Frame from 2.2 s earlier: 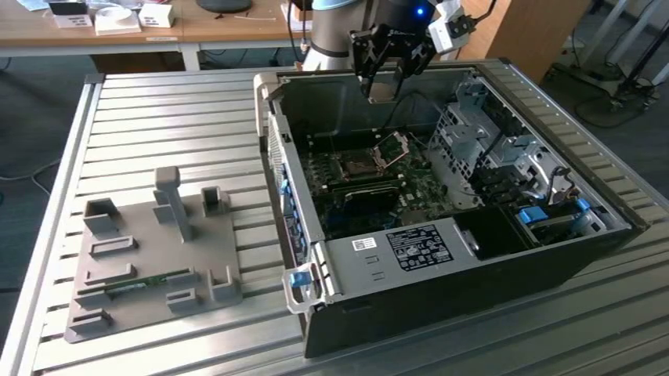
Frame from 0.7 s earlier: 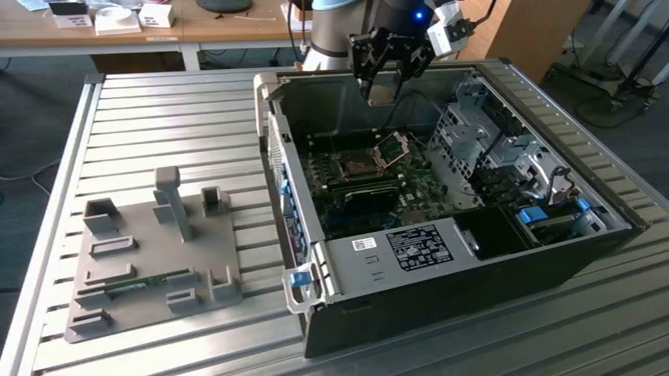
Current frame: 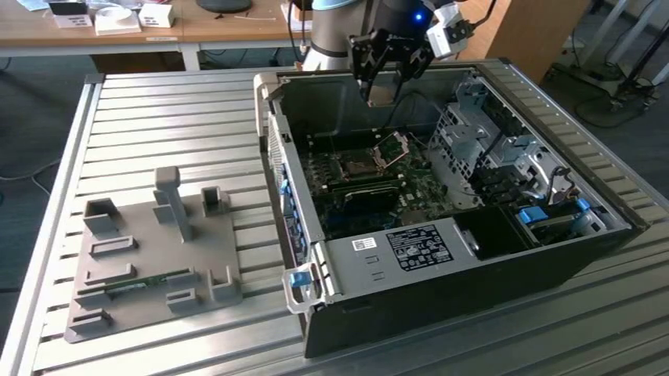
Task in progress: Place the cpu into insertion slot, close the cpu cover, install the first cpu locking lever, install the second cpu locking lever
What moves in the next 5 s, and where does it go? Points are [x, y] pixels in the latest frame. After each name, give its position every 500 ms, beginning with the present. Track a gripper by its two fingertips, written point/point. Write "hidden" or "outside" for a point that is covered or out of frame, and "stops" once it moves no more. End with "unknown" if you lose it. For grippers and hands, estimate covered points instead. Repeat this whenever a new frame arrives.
silver cpu chip: [380, 97] [380, 97] [379, 98] [379, 100] [379, 101] [378, 102] [378, 102] [378, 104] [377, 107] stops
gripper: [389, 101]/[365, 103] [389, 101]/[364, 103] [389, 101]/[364, 103] [388, 102]/[364, 104] [388, 104]/[364, 106] [387, 106]/[363, 108] [387, 106]/[363, 108] [387, 107]/[363, 109] [386, 109]/[363, 111] [385, 112]/[362, 115] [385, 114]/[362, 117]

